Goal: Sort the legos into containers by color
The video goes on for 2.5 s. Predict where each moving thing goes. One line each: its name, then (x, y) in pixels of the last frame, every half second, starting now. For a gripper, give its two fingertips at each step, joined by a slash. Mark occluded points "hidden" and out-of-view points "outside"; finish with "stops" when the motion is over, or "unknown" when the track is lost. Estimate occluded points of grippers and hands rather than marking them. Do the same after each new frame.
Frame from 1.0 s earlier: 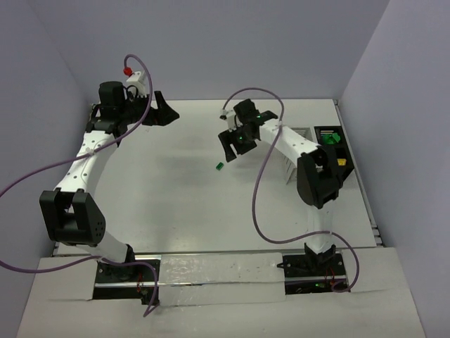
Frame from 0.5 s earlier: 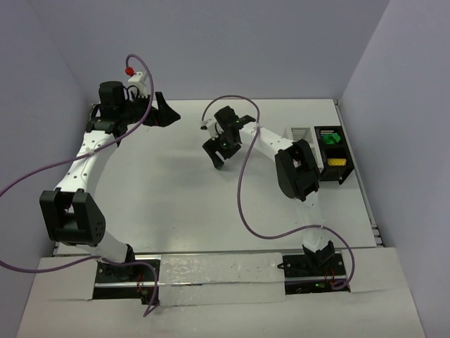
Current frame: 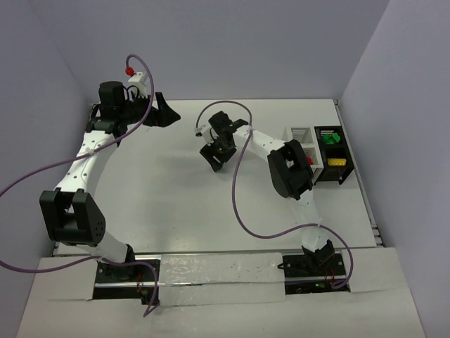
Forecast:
small green lego brick: (219, 166) hidden hidden hidden hidden (329, 139)
robot's right gripper: (215, 171)/(224, 161) (217, 169)/(222, 164) (272, 116)/(279, 112) (331, 126)/(340, 124) (328, 135)/(339, 132) (315, 134)/(336, 130)

